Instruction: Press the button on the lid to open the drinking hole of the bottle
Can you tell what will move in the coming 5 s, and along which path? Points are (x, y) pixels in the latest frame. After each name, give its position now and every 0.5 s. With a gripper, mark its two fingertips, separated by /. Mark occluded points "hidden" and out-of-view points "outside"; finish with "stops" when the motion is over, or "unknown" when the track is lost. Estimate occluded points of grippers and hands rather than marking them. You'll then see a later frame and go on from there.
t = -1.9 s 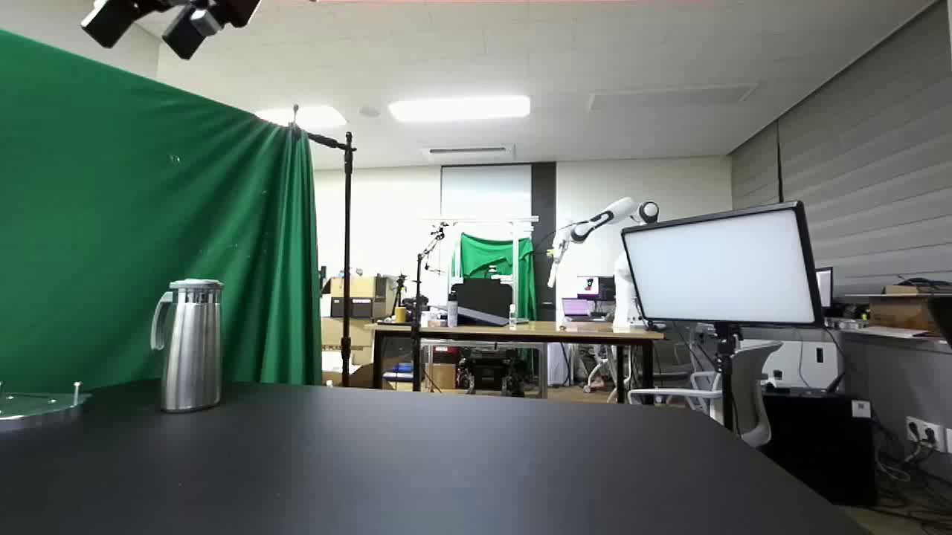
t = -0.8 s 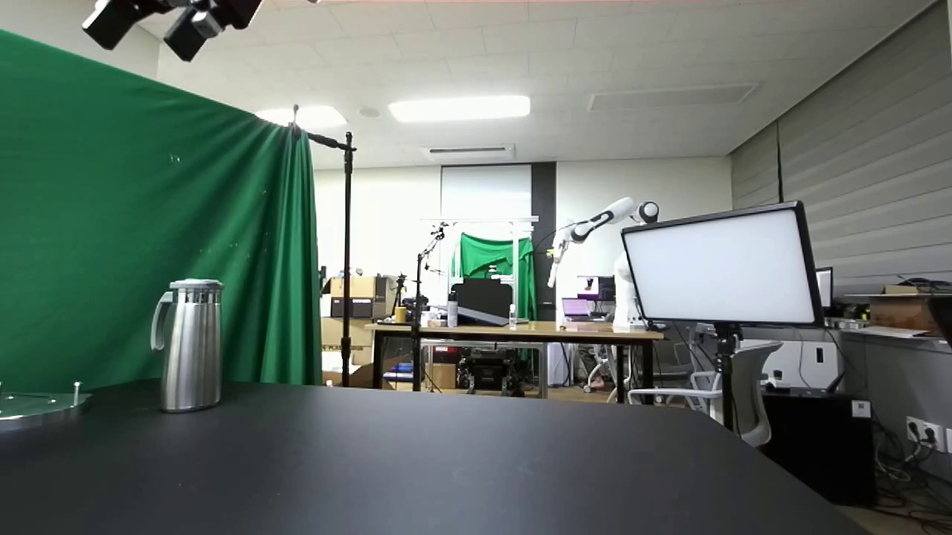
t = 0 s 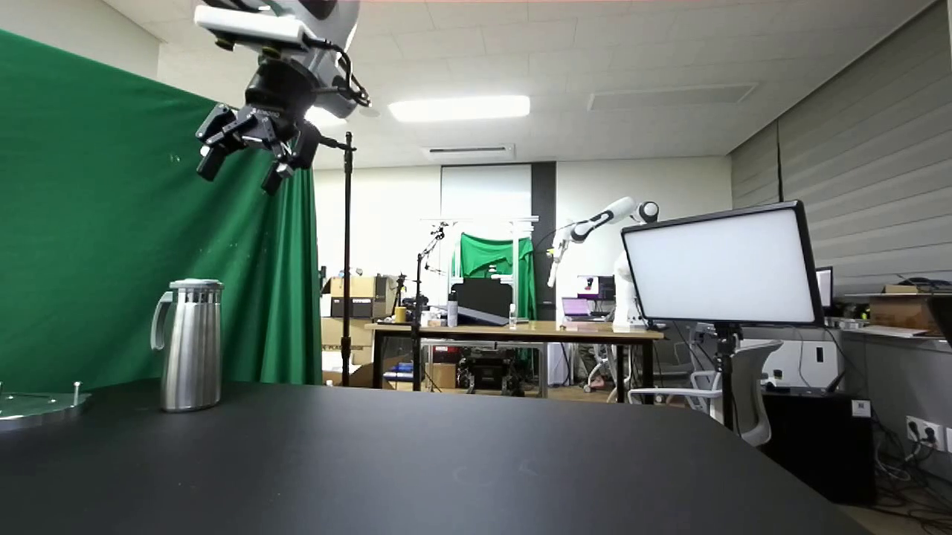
gripper: (266, 192)/(206, 178) (270, 230)/(219, 219) (261, 230)/(212, 221) (263, 231)/(213, 222) (257, 240)/(207, 232) (230, 248)/(203, 245) (207, 253)/(206, 253) (196, 262)/(196, 262) (191, 276)/(191, 276) stops

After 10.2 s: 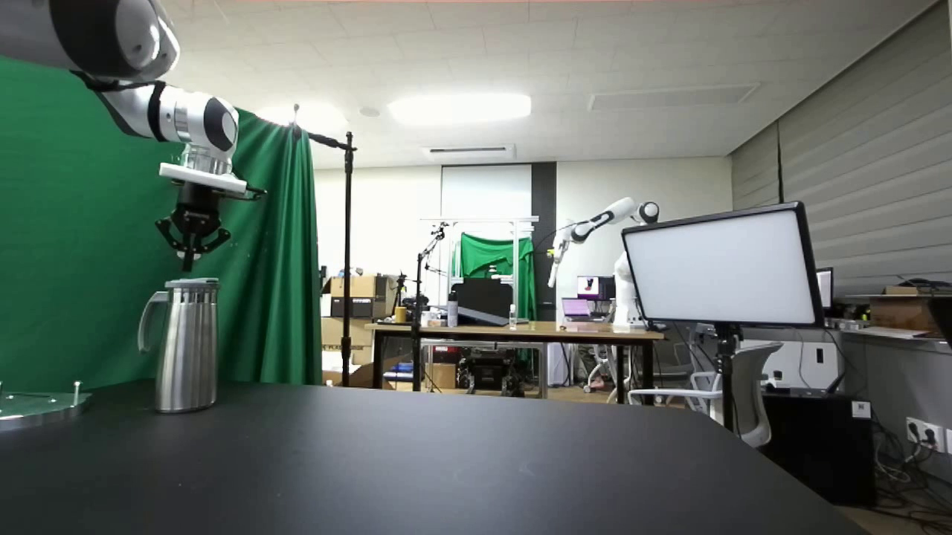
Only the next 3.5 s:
gripper: (187, 271)/(187, 271) (186, 273)/(185, 273) (185, 275)/(185, 275) (184, 278)/(184, 278) (184, 280)/(183, 280) (184, 279)/(183, 279) (190, 256)/(188, 255) (210, 229)/(183, 225)

